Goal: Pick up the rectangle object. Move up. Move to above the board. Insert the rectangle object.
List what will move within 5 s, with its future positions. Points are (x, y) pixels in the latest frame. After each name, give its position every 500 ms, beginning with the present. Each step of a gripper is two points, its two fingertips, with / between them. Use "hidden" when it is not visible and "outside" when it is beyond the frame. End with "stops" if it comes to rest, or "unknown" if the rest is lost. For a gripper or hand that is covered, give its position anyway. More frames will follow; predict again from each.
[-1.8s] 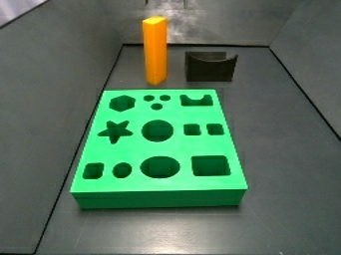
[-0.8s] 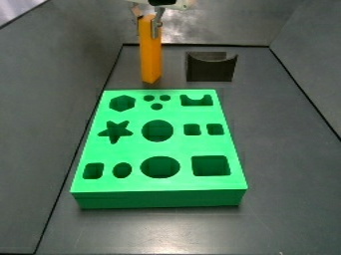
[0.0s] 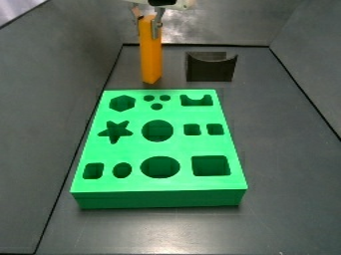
orange rectangular block: (151, 49) (151, 38) (149, 24) (147, 15) (145, 6) (144, 4) (150, 13) (158, 21) (161, 27) (165, 35) (169, 43)
gripper: (157, 38)/(143, 35) (157, 27)/(143, 25) (155, 2)/(140, 0) outside outside outside outside outside outside outside (180, 3)/outside

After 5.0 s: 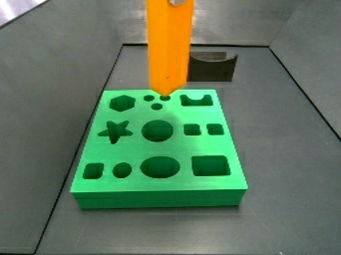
orange rectangular block: (169, 43) (169, 49) (170, 59) (192, 70) (214, 77) (229, 81) (228, 97) (225, 108) (220, 115) (218, 121) (215, 142)
gripper: (180, 3)/outside (171, 23)/(155, 14) (168, 49)/(158, 36) (182, 56)/(171, 42) (213, 64)/(202, 48) (224, 68)/(213, 52) (220, 91)/(212, 72) (219, 105)/(213, 85) (215, 109)/(210, 89) (216, 116)/(210, 96) (212, 138)/(206, 117)

